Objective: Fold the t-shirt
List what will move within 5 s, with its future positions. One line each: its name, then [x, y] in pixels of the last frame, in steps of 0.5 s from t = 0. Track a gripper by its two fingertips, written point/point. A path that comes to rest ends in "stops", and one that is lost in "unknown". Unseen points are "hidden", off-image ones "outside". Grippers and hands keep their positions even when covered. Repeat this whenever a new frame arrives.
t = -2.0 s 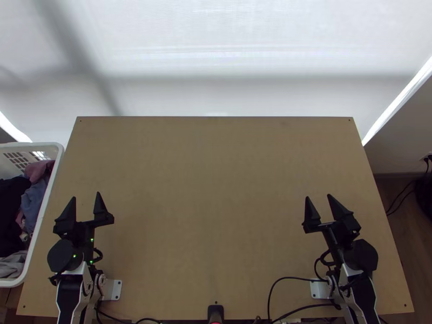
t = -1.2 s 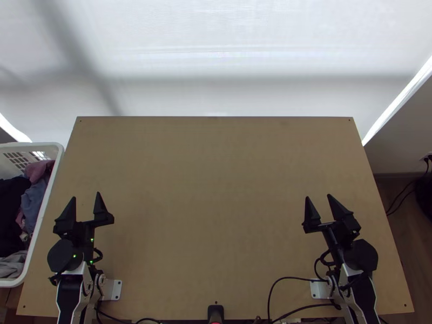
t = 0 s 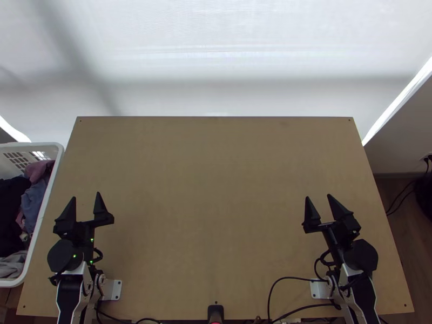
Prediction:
blue t-shirt: [33, 204] [33, 204] [33, 204] [33, 204] [33, 204] [33, 204] [32, 203] [28, 194] [22, 180] [20, 177] [21, 171]
robot's left gripper: [88, 193]/[88, 193] [90, 195]/[90, 195] [50, 182]/[50, 182] [21, 187]/[21, 187] [21, 200]/[21, 200] [31, 207]/[31, 207] [32, 210]/[32, 210] outside outside outside outside

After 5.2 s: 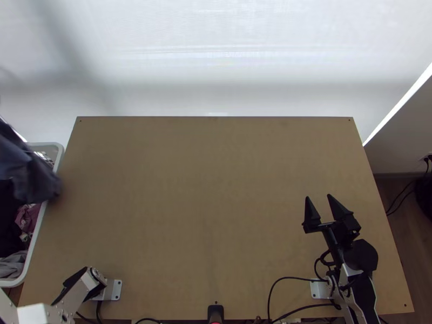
blue t-shirt: [22, 169] [76, 171] [130, 172] [185, 174] [160, 185] [153, 190] [151, 191] stops
robot's left gripper: outside [91, 96]/[91, 96] [193, 112]/[193, 112] [148, 121]/[148, 121] [102, 159]/[102, 159] [84, 176]/[84, 176] [87, 190]/[87, 190] [71, 193]/[71, 193] [64, 195]/[64, 195] [56, 196]/[56, 196] [62, 196]/[62, 196]
robot's right gripper: [318, 195]/[318, 195] [318, 195]/[318, 195] [318, 195]/[318, 195] [318, 195]/[318, 195] [318, 195]/[318, 195] [318, 195]/[318, 195] [318, 195]/[318, 195] [318, 195]/[318, 195] [318, 195]/[318, 195] [317, 195]/[317, 195] [289, 191]/[289, 191]

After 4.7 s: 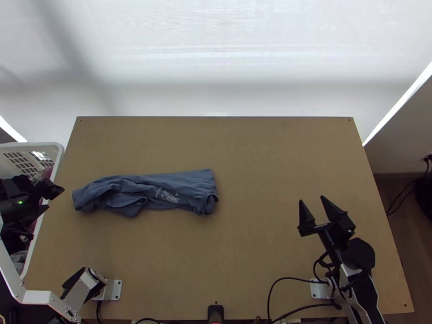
blue t-shirt: [149, 192] [149, 192] [149, 192] [149, 192] [149, 192] [150, 192] [148, 185] [146, 173] [143, 161] [155, 150] [169, 167]
robot's left gripper: [56, 197]/[56, 197] [68, 195]/[68, 195] [71, 197]/[71, 197] [71, 197]/[71, 197] [70, 197]/[70, 197] [71, 202]/[71, 202] [71, 204]/[71, 204] [85, 197]/[85, 197] [75, 175]/[75, 175] [33, 107]/[33, 107] [101, 202]/[101, 202]
robot's right gripper: [310, 197]/[310, 197] [273, 186]/[273, 186] [227, 172]/[227, 172] [214, 177]/[214, 177] [208, 178]/[208, 178] [210, 180]/[210, 180] [211, 175]/[211, 175] [207, 171]/[207, 171] [217, 151]/[217, 151] [245, 102]/[245, 102] [250, 161]/[250, 161]

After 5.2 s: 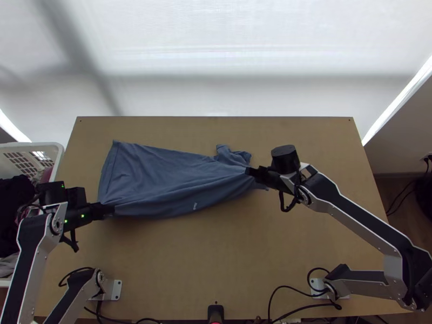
blue t-shirt: [173, 181] [178, 188] [179, 188] [179, 189] [180, 189] [180, 189] [180, 189] [180, 189] [180, 189] [182, 181] [185, 144]
robot's left gripper: [106, 206]/[106, 206] [113, 214]/[113, 214] [98, 191]/[98, 191] [94, 184]/[94, 184] [91, 182]/[91, 182] [93, 167]/[93, 167] [109, 142]/[109, 142] [119, 146]/[119, 146] [121, 147]/[121, 147] [118, 145]/[118, 145] [81, 98]/[106, 87]
robot's right gripper: [254, 170]/[254, 170] [258, 200]/[258, 200] [260, 189]/[260, 189] [260, 179]/[260, 179] [257, 178]/[257, 178] [256, 180]/[256, 180] [257, 181]/[257, 181] [258, 180]/[258, 180] [258, 179]/[258, 179] [267, 168]/[267, 168] [284, 118]/[284, 118]

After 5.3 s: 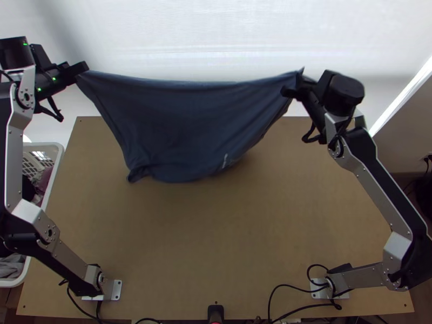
blue t-shirt: [187, 122] [188, 73] [219, 147] [206, 209] [203, 233] [204, 220] [205, 199] [207, 188] stops
robot's left gripper: [61, 74]/[88, 62] outside/[9, 22] outside outside [62, 175]/[89, 166] [94, 156]/[98, 154] [96, 132]/[116, 123] [110, 122]/[110, 122] [84, 115]/[84, 115] [94, 192]/[94, 192] [108, 223]/[108, 223]
robot's right gripper: [300, 67]/[300, 67] [366, 22]/[366, 22] outside [404, 152]/outside [300, 175]/[328, 172] [282, 151]/[304, 157] [280, 122]/[294, 128] [291, 114]/[291, 114] [311, 121]/[311, 121] [311, 156]/[311, 156] [310, 170]/[310, 170]

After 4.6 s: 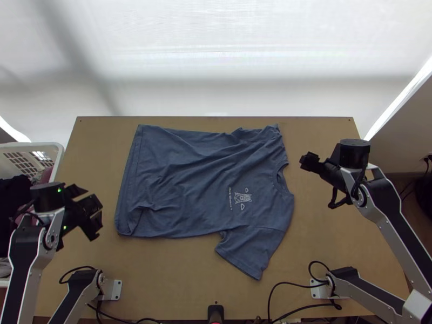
blue t-shirt: [208, 189] [208, 189] [208, 189] [208, 189] [208, 189] [208, 189] [209, 188] [210, 187] [211, 170] [210, 142] [207, 84]
robot's left gripper: [95, 202]/[95, 202] [109, 226]/[109, 226] [118, 234]/[118, 234] [122, 230]/[122, 230] [121, 234]/[121, 234] [120, 229]/[120, 229] [118, 214]/[122, 240] [116, 207]/[124, 232] [115, 169]/[138, 182] [94, 117]/[123, 120] [66, 32]/[66, 32]
robot's right gripper: [312, 159]/[312, 159] [310, 171]/[310, 171] [308, 175]/[308, 175] [308, 175]/[308, 175] [307, 176]/[307, 176] [292, 218]/[292, 218] [284, 231]/[284, 231] [279, 225]/[279, 225] [289, 174]/[289, 174] [307, 109]/[307, 109] [339, 19]/[339, 19]

